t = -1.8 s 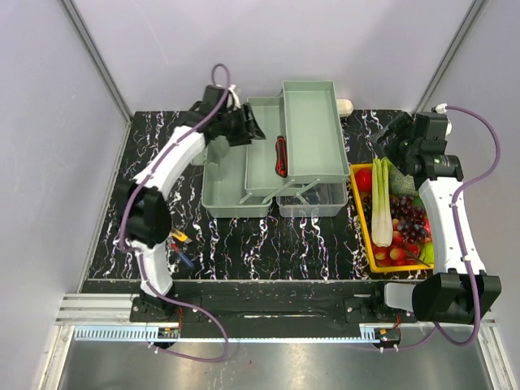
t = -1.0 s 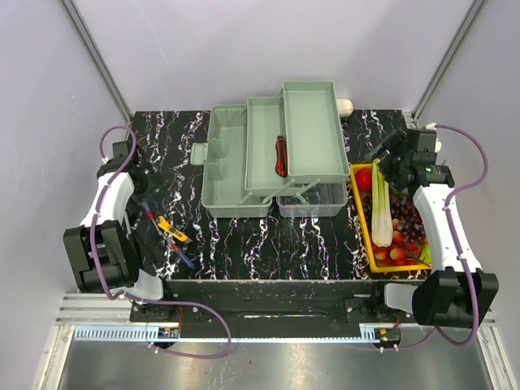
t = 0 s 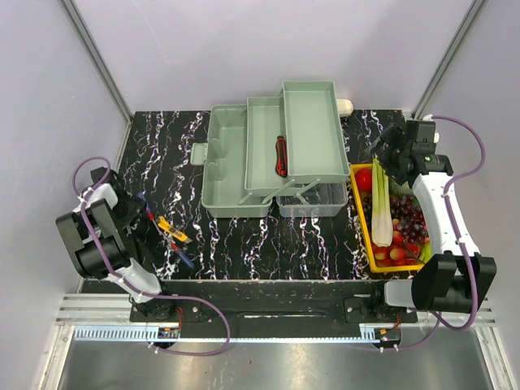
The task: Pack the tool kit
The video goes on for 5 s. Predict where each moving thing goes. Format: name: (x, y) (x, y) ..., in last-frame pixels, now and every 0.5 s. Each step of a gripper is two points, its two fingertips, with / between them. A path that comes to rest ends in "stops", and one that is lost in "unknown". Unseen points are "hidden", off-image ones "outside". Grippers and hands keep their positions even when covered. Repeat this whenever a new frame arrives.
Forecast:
steel claw hammer: (136, 237) (140, 233) (154, 212) (158, 207) (145, 178) (203, 137) (228, 152) (238, 161) (246, 169) stops
black mallet: (145, 243) (149, 238) (160, 217) (161, 210) stops
blue and red screwdriver: (180, 253) (180, 253) (190, 245) stops
blue and red screwdriver: (149, 213) (151, 213) (160, 207) (172, 189) (183, 176) (189, 170) stops
yellow utility knife: (174, 231) (173, 231) (195, 220) stops
robot's left gripper: (129, 237)/(144, 216) (132, 236)/(140, 223) (149, 213)/(151, 211) (154, 203)/(157, 201) (148, 181)/(150, 179) (203, 127)/(206, 127) (231, 146)/(233, 146) (238, 156)/(240, 155) (248, 161)/(251, 160) (243, 162)/(250, 161) (234, 146)/(234, 146)

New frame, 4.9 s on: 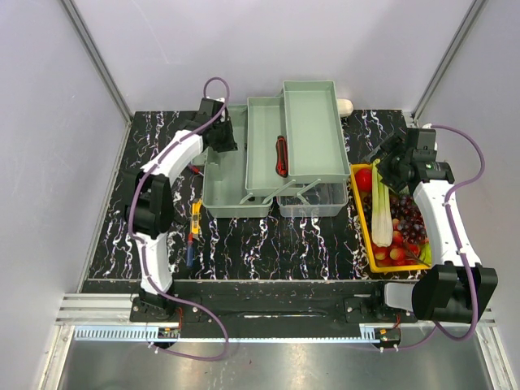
black mallet: (162, 208) (162, 208) (162, 208) (160, 204) (155, 189) (149, 169) (198, 137) (226, 146) (232, 163) (235, 170) (237, 172)
robot's left gripper: (236, 147)/(236, 147) (180, 157)/(187, 154) (153, 205)/(170, 190) (158, 213)/(168, 203) (157, 208)/(157, 208) (141, 161)/(142, 160) (199, 122)/(200, 122) (230, 141)/(231, 141) (233, 162)/(234, 162) (227, 165)/(235, 164) (223, 146)/(238, 143)
robot's right gripper: (364, 160)/(382, 179) (364, 161)/(381, 181) (362, 165)/(379, 184) (362, 167)/(378, 185) (361, 167)/(377, 186) (361, 167)/(377, 186) (361, 167)/(377, 186) (361, 170)/(377, 189) stops

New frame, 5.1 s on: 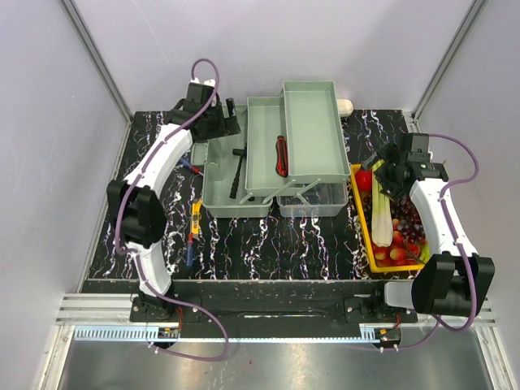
blue and red screwdriver: (190, 245) (190, 245) (190, 245) (190, 245) (190, 245) (190, 245) (190, 244) (184, 233) (186, 184) (247, 133) (275, 121)
robot's left gripper: (215, 134)/(239, 130) (182, 158)/(206, 148) (189, 197)/(207, 188) (189, 208)/(206, 200) (168, 193)/(190, 180) (175, 240)/(189, 230) (184, 249)/(195, 243) (185, 243)/(189, 241) (182, 188)/(186, 185) (246, 137)/(249, 134) (279, 123)/(281, 120)
robot's right gripper: (363, 169)/(381, 190) (378, 124)/(402, 142) (362, 117)/(384, 129) (361, 119)/(384, 131) (360, 122)/(382, 134) (359, 126)/(380, 139) (360, 126)/(382, 140) (355, 125)/(377, 136) (334, 121)/(350, 125) (279, 144)/(290, 140) (274, 144)/(282, 142)

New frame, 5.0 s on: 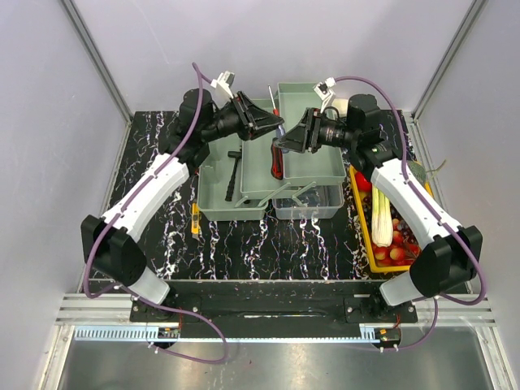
blue and red screwdriver: (277, 120) (286, 121) (313, 129) (324, 137) stops
blue and red screwdriver: (193, 168) (193, 168) (193, 168) (193, 168) (193, 168) (193, 168) (193, 168) (185, 173) (178, 175) (164, 148) (197, 138)
robot's left gripper: (281, 122)/(282, 119) (266, 123)/(277, 112) (195, 141)/(215, 125) (171, 149)/(194, 131) (166, 161)/(185, 144) (175, 168)/(183, 157) (180, 165)/(188, 156) (174, 167)/(178, 163) (169, 168)/(172, 166) (147, 128)/(151, 125) (215, 117)/(219, 115)
robot's right gripper: (274, 144)/(280, 143) (281, 140)/(284, 140) (310, 151)/(315, 151) (316, 149)/(330, 151) (321, 138)/(339, 140) (326, 134)/(345, 137) (326, 134)/(346, 138) (325, 134)/(345, 138) (324, 136)/(344, 140) (293, 143)/(316, 142) (267, 146)/(282, 141)

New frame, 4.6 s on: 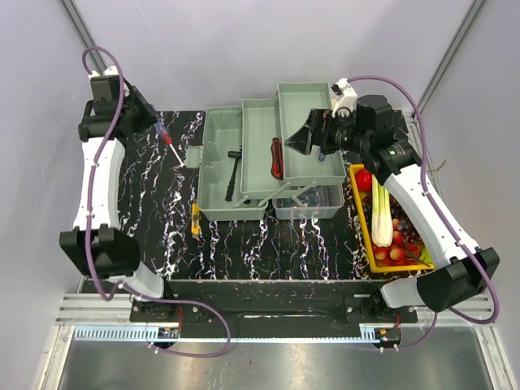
blue and red screwdriver: (167, 136) (209, 139) (251, 141) (275, 137) (302, 134) (308, 142) (301, 141) (304, 142) (314, 143) (322, 144) (326, 144)
yellow utility knife: (195, 220) (195, 220) (195, 220) (195, 220) (195, 220) (195, 220) (195, 220) (195, 220) (195, 220) (190, 219) (184, 218)
robot's left gripper: (154, 119)/(159, 116) (234, 118)/(238, 117) (261, 119)/(264, 118) (253, 117)/(268, 112) (204, 125)/(226, 117) (190, 151)/(212, 140) (181, 174)/(202, 161) (173, 213)/(191, 199) (183, 232)/(201, 223) (184, 227)/(193, 223) (175, 229)/(188, 220)
robot's right gripper: (286, 142)/(307, 140) (262, 147)/(276, 142) (258, 147)/(264, 146) (263, 144)/(264, 143) (310, 134)/(311, 134) (309, 141)/(310, 141) (303, 139)/(317, 140) (310, 127)/(329, 130) (303, 133)/(321, 137) (305, 132)/(323, 137) (306, 136)/(324, 142)

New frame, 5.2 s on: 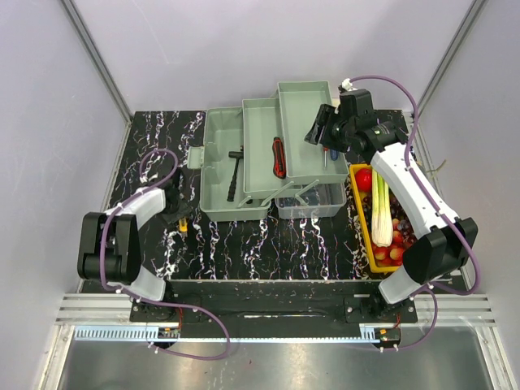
yellow utility knife: (182, 218) (184, 217) (201, 183) (219, 149) (251, 139) (259, 154) (261, 162) stops
robot's left gripper: (175, 225)/(187, 217) (183, 218)/(187, 215) (169, 192)/(174, 189) (183, 154)/(188, 151) (254, 142)/(259, 140) (263, 157)/(268, 156) (256, 159)/(268, 156) (231, 137)/(251, 130) (173, 153)/(196, 138) (173, 179)/(193, 163) (176, 184)/(195, 167)
robot's right gripper: (307, 138)/(324, 144) (308, 138)/(325, 144) (297, 140)/(319, 145) (298, 136)/(320, 140) (320, 131)/(344, 139) (331, 135)/(355, 144) (334, 133)/(358, 144) (341, 134)/(358, 145) (349, 148)/(360, 162) (340, 158)/(350, 168) (332, 167)/(337, 170)

